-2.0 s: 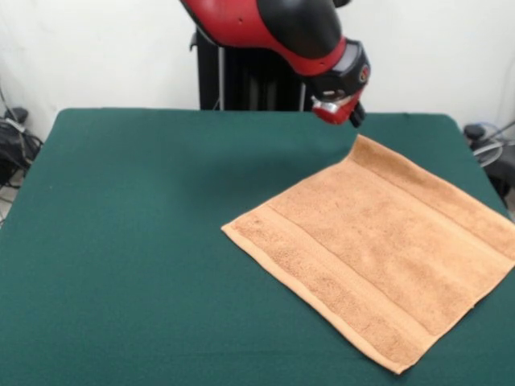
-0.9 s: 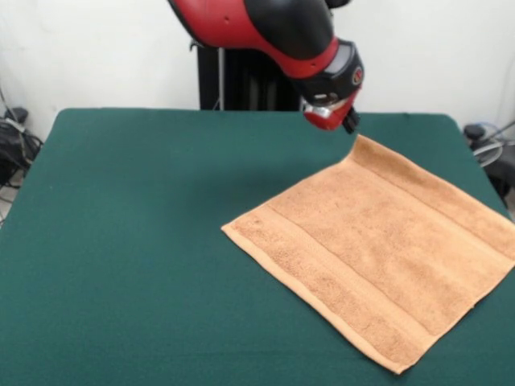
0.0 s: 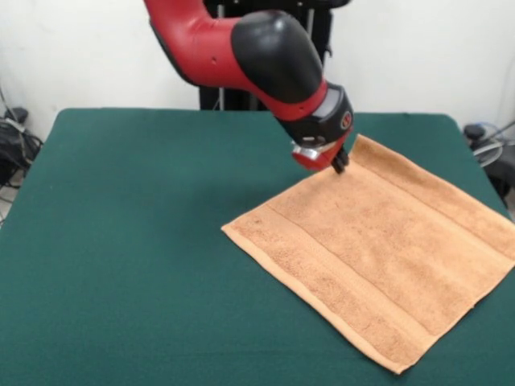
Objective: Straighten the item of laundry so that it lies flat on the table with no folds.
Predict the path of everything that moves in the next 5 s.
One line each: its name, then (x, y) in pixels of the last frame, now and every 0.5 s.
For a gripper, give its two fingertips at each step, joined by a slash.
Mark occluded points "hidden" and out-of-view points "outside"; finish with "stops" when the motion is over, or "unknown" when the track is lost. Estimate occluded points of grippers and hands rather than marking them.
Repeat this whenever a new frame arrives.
gripper: (343, 167)/(343, 167) (356, 168)/(356, 168) (357, 169)/(357, 169) (361, 171)/(361, 171) (381, 171)/(381, 171) (384, 171)/(384, 171) (380, 171)/(380, 171) (364, 168)/(364, 168) (383, 141)/(383, 141) (406, 146)/(406, 146) (398, 152)/(398, 152)

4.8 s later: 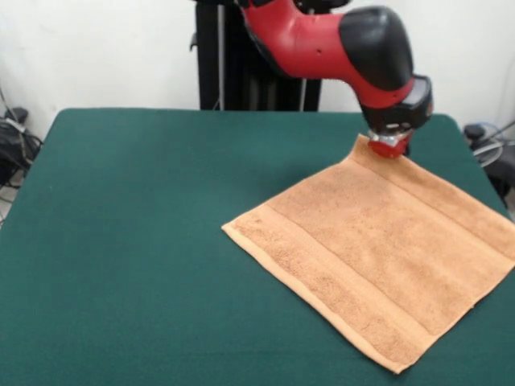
gripper: (405, 152)/(405, 152) (392, 149)/(392, 149) (373, 142)/(373, 142) (375, 130)/(375, 130) (375, 127)/(375, 127) (374, 130)/(374, 130) (371, 136)/(371, 136) (365, 145)/(365, 145) (353, 151)/(353, 151) (354, 148)/(354, 148) (362, 147)/(362, 147)

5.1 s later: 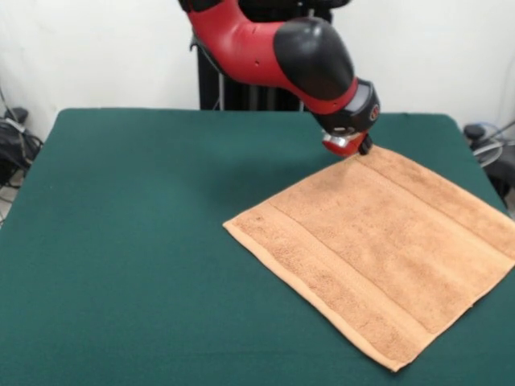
gripper: (365, 148)/(365, 148) (365, 148)/(365, 148) (365, 147)/(365, 147) (367, 148)/(367, 148) (368, 140)/(368, 140) (357, 125)/(357, 125) (340, 116)/(340, 116) (290, 97)/(290, 97) (212, 107)/(212, 107) (177, 144)/(177, 144) (156, 159)/(156, 159)

